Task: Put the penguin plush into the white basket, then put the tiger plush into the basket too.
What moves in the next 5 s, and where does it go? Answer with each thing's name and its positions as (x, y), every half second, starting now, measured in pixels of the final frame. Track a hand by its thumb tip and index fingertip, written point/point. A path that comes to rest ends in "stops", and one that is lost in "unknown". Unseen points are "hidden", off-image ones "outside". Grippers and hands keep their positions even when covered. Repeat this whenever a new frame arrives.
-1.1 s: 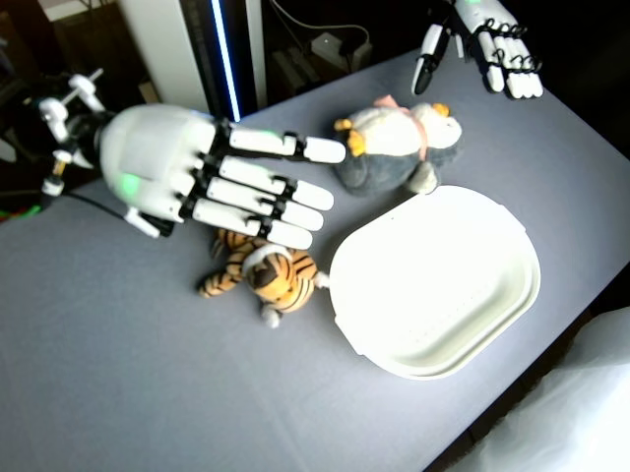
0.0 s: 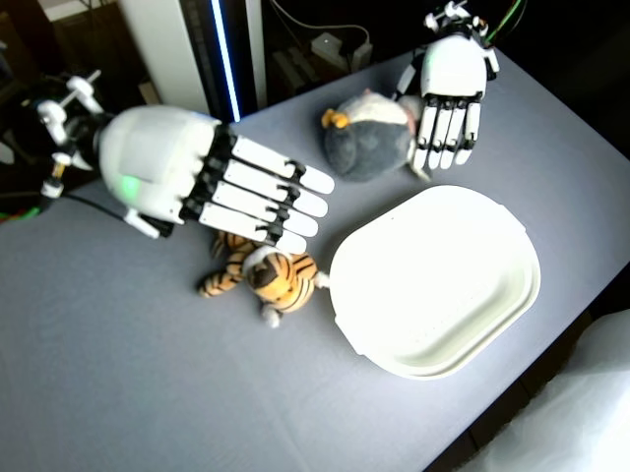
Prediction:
grey and white penguin plush: (386, 136) (420, 133) (471, 161) (485, 190) (494, 220) (502, 238) (498, 233) stops
orange striped tiger plush: (252, 252) (252, 252) (252, 252) (252, 252) (252, 252) (252, 252) (252, 252) (249, 251) (297, 255) (380, 261) (418, 271)
left robot hand: (276, 189)/(333, 187) (273, 189)/(330, 188) (273, 189)/(330, 189) (270, 190)/(326, 190) (252, 183)/(318, 180) (232, 165)/(293, 154) (218, 178)/(278, 168) (211, 208)/(275, 207) (255, 223)/(316, 217) (333, 230)/(388, 209) (382, 231)/(442, 210)
right robot hand: (395, 104)/(417, 168) (435, 103)/(463, 148) (481, 120)/(526, 163) (492, 144)/(540, 201) (489, 157)/(548, 205) (467, 150)/(536, 170) (439, 124)/(516, 112) (435, 110)/(522, 83) (439, 108)/(529, 82) (440, 108)/(528, 86) (437, 106)/(528, 88)

